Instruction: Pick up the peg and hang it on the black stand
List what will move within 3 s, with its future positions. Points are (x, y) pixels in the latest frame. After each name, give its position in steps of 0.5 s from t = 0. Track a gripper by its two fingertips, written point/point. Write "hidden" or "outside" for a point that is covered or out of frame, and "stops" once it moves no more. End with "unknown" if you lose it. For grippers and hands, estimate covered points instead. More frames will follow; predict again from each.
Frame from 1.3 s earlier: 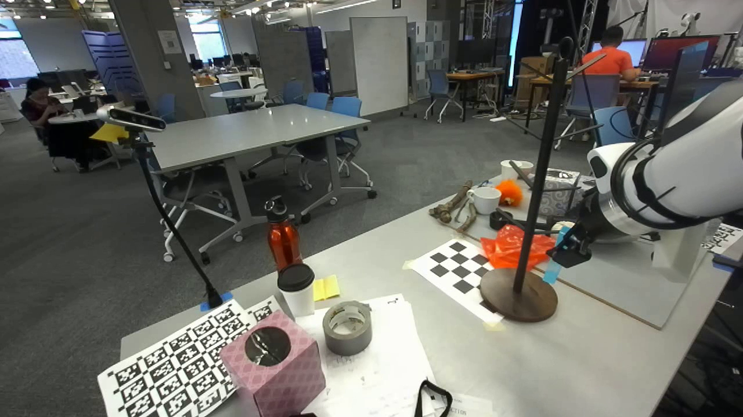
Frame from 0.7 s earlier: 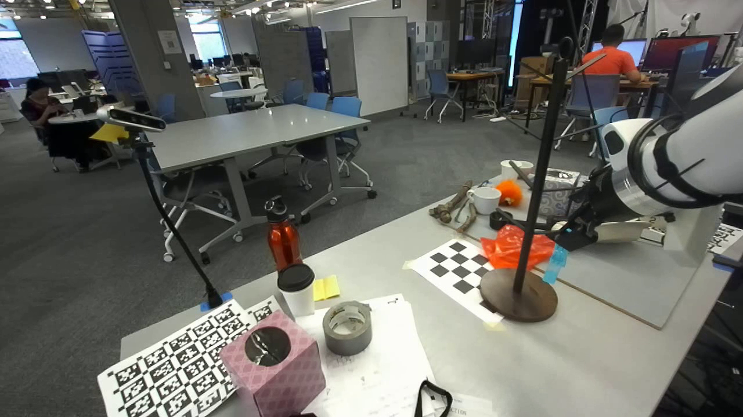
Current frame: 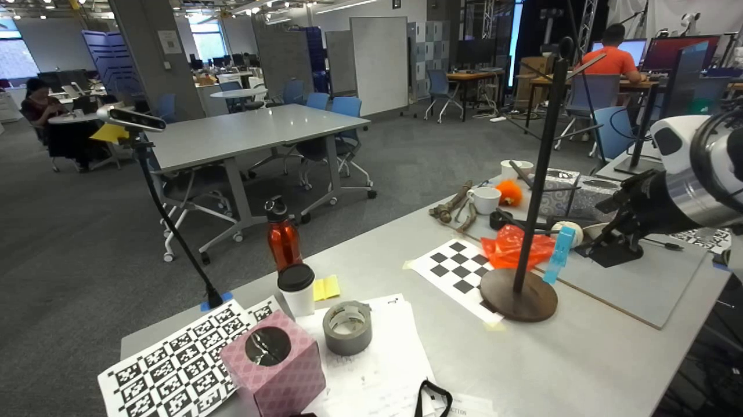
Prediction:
gripper: (599, 211)/(580, 251) (625, 182)/(601, 223) (654, 139)/(619, 179) (666, 131)/(627, 169) stops

